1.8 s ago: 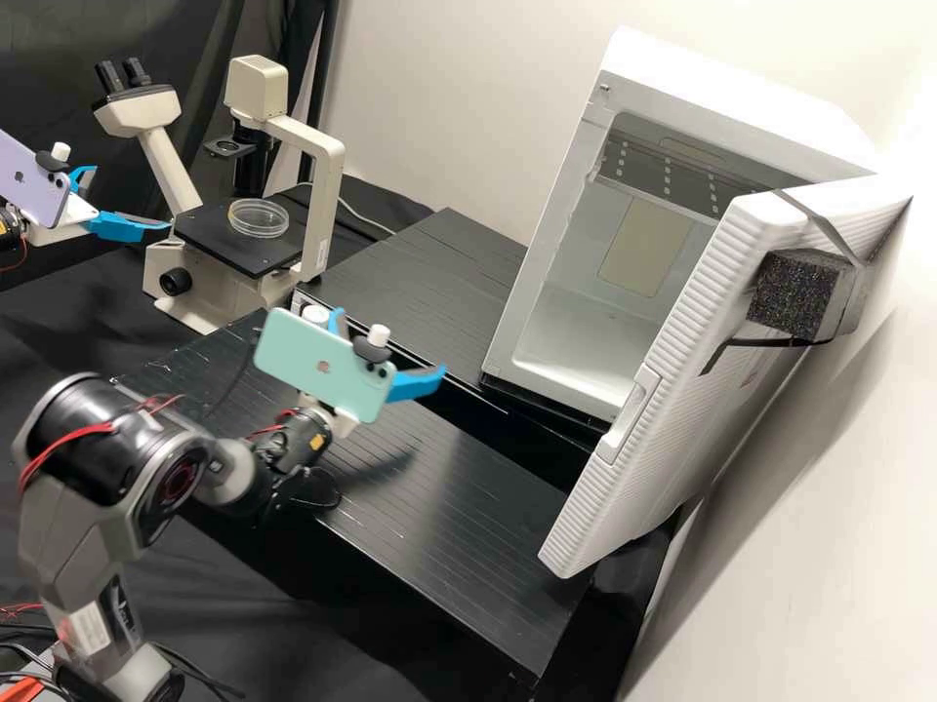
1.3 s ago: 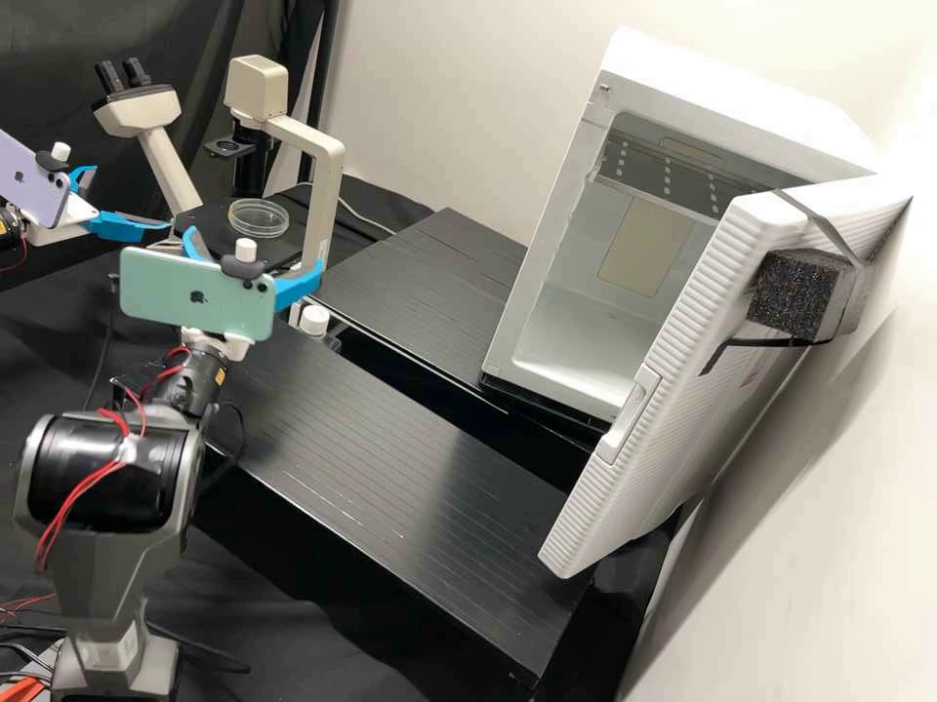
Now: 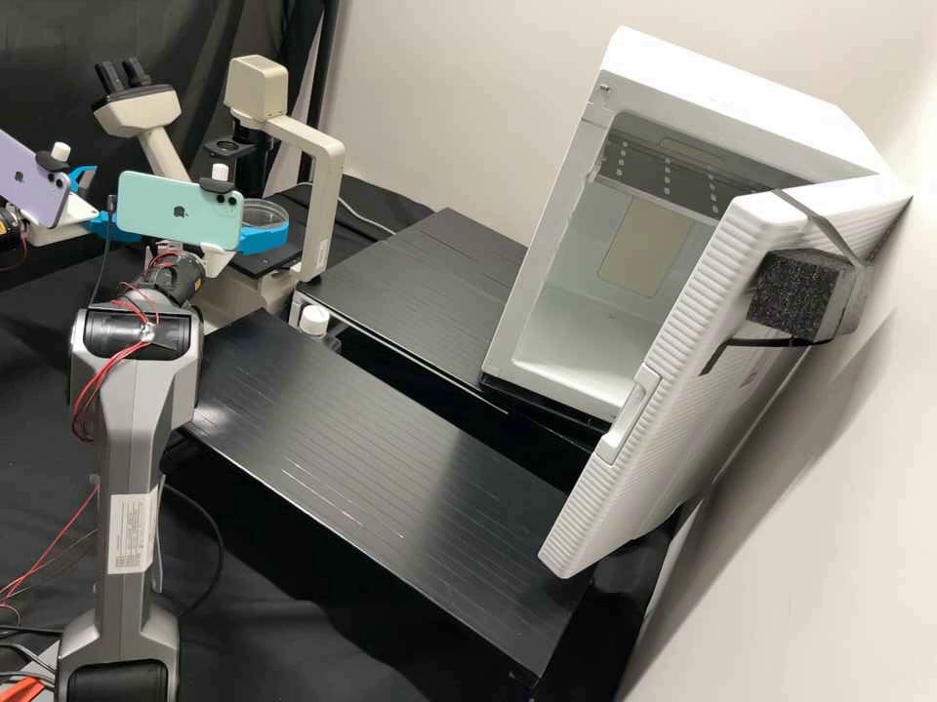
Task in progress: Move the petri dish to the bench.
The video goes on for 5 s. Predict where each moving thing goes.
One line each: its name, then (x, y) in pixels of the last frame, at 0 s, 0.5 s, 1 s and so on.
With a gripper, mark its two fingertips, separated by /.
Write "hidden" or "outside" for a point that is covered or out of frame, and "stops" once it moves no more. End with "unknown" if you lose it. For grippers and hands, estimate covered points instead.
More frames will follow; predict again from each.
robot's right gripper: (285, 226)/(182, 199) (281, 240)/(183, 210) (283, 241)/(188, 212) (292, 251)/(202, 222) (298, 248)/(209, 221) (298, 250)/(209, 224) (286, 246)/(225, 228) (284, 246)/(223, 228) (283, 246)/(222, 228) (283, 245)/(221, 227) (277, 244)/(213, 226)

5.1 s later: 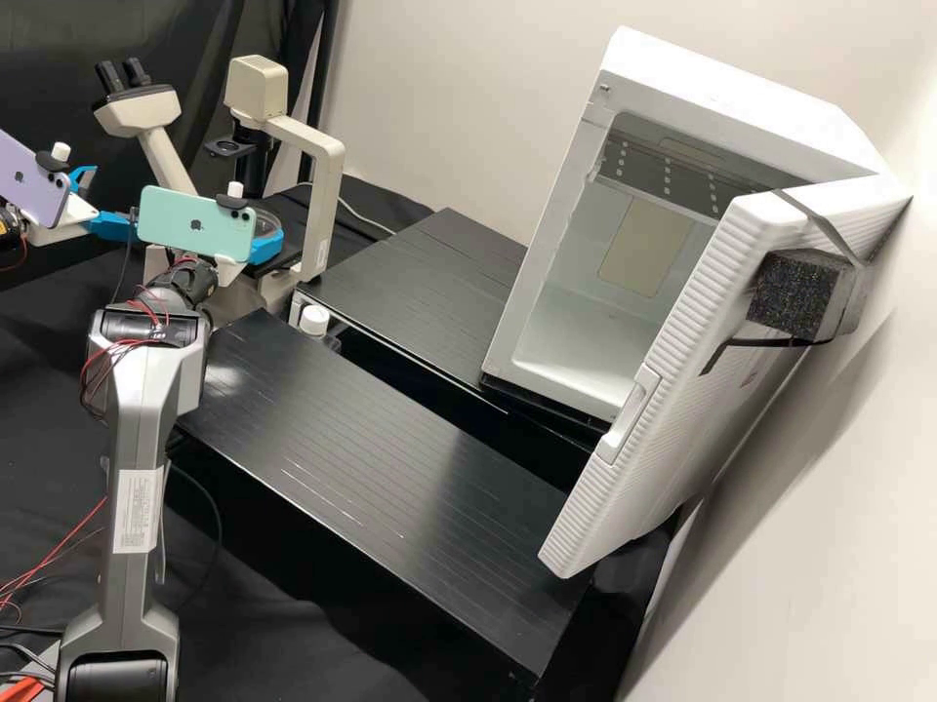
clear petri dish: (250, 228) (253, 238) (271, 257) (329, 330) (374, 398) (395, 441) (390, 435) (374, 422) (371, 424) stops
robot's right gripper: (279, 242)/(214, 222) (282, 241)/(215, 221) (303, 263)/(232, 239) (367, 348)/(297, 309) (392, 433)/(324, 388) (419, 462)/(356, 416) (412, 454)/(349, 402) (399, 445)/(335, 394) (396, 446)/(331, 397) (405, 460)/(310, 389) (400, 456)/(304, 386)

